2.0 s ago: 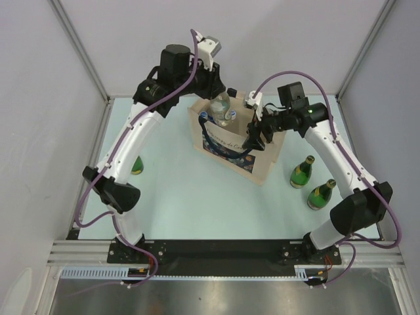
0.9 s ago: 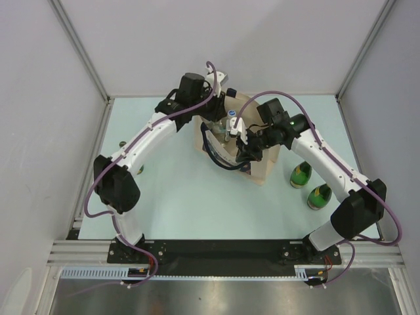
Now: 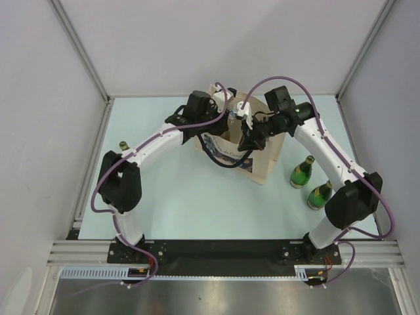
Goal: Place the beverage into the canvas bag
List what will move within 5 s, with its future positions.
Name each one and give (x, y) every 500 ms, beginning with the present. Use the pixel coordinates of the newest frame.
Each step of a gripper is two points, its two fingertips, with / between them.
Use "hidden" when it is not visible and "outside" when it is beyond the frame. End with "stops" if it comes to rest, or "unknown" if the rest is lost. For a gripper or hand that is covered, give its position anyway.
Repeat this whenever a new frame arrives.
green glass bottle: (302, 173) (302, 173) (302, 173) (302, 173) (302, 173) (302, 173) (302, 173) (302, 173) (308, 169) (320, 122) (291, 93)
robot's left gripper: (224, 125)/(229, 129) (221, 119)/(233, 127) (213, 101)/(231, 114) (193, 100)/(215, 111) (174, 113)/(197, 117) (175, 117)/(197, 120) (174, 124)/(195, 125) (172, 126)/(193, 127) stops
robot's right gripper: (238, 149)/(238, 149) (238, 151)/(238, 151) (241, 152)/(241, 146) (253, 140)/(255, 129) (293, 136)/(300, 127) (301, 158)/(314, 149) (302, 160)/(315, 153) (303, 163)/(312, 158) (308, 159)/(314, 156) (322, 104)/(329, 100) (290, 68)/(297, 62)

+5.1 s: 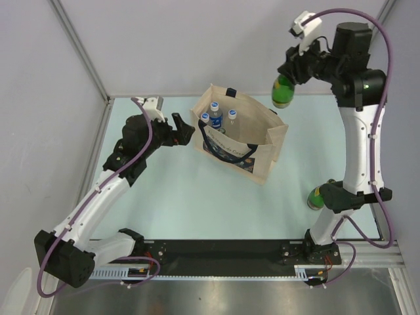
green glass bottle: (284, 89) (264, 109) (252, 123) (248, 131) (247, 135) stops
green glass bottle: hidden (132, 160) (132, 160) (132, 160) (132, 160) (132, 160) (132, 160) (132, 160) (132, 160) (139, 160) (159, 156)
robot's left gripper: (173, 127)/(193, 128) (167, 126)/(188, 126) (164, 127)/(186, 126) (161, 129)/(183, 128) (146, 136)/(170, 134) (121, 147)/(145, 138) (115, 155)/(133, 142) (116, 152)/(128, 144) (119, 149)/(126, 144) (124, 148)/(130, 145) (147, 141)/(154, 140)
robot's right gripper: (280, 68)/(287, 62) (254, 87)/(259, 82) (248, 108)/(252, 103) (244, 119)/(248, 115) (240, 129)/(248, 119) (241, 118)/(250, 98) (238, 142)/(243, 122) (238, 144)/(244, 124) (238, 143)/(244, 124) (241, 143)/(248, 123) (248, 147)/(252, 126)

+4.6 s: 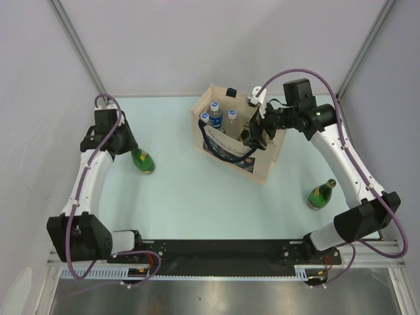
green glass bottle: (142, 159) (167, 154) (181, 130) (208, 119) (231, 118) (241, 127) (242, 136) hidden hidden (241, 146) (241, 146)
robot's left gripper: (130, 147)/(136, 145) (157, 137)/(163, 138) (172, 106)/(179, 108) (202, 91)/(208, 94) (233, 88)/(239, 91) (248, 107)/(254, 110) (247, 126)/(252, 130) (245, 136)/(249, 140) (241, 133)/(249, 140) (227, 104)/(247, 118) (189, 110)/(213, 120)
robot's right gripper: (244, 143)/(250, 122) (249, 150)/(252, 128) (253, 161)/(253, 157) (252, 164)/(252, 163) (252, 164)/(251, 163) (252, 163)/(252, 162) (254, 158)/(254, 157) (255, 153)/(255, 152) (257, 153)/(257, 149) (268, 149)/(271, 134) (301, 161)/(316, 149)

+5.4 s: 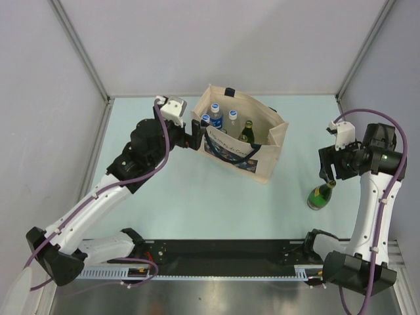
green glass bottle: (321, 195) (321, 195) (321, 195) (321, 195) (319, 194) (319, 157) (318, 127) (306, 115) (282, 109) (264, 109) (266, 119)
robot's left gripper: (180, 117)/(204, 127) (176, 127)/(200, 136) (172, 128)/(196, 137) (172, 123)/(196, 133) (171, 124)/(196, 134) (171, 124)/(195, 134) (171, 122)/(195, 131) (172, 122)/(197, 132) (171, 122)/(196, 132) (170, 123)/(195, 132) (167, 122)/(192, 130)
robot's right gripper: (321, 175)/(339, 168) (323, 180)/(339, 175) (321, 188)/(333, 185) (323, 189)/(332, 186) (323, 189)/(330, 186) (325, 154)/(332, 150) (318, 116)/(325, 111) (306, 99)/(313, 93) (281, 96)/(287, 90) (261, 92)/(266, 85) (267, 104)/(271, 99)

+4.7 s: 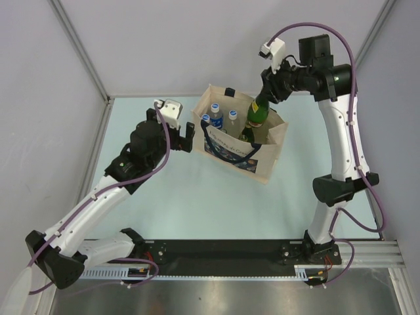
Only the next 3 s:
green glass bottle: (259, 110) (270, 125) (266, 136) (261, 140) (260, 146) (259, 151) (259, 152)
robot's left gripper: (168, 122)/(193, 131) (166, 122)/(191, 130) (164, 124)/(189, 130) (161, 128)/(186, 131) (158, 127)/(183, 130) (155, 122)/(179, 122) (135, 100)/(161, 95)
robot's right gripper: (261, 95)/(265, 89) (271, 113)/(275, 108) (266, 134)/(269, 129) (259, 141)/(262, 136) (256, 142)/(261, 133) (263, 117)/(276, 100) (345, 85)/(375, 90)

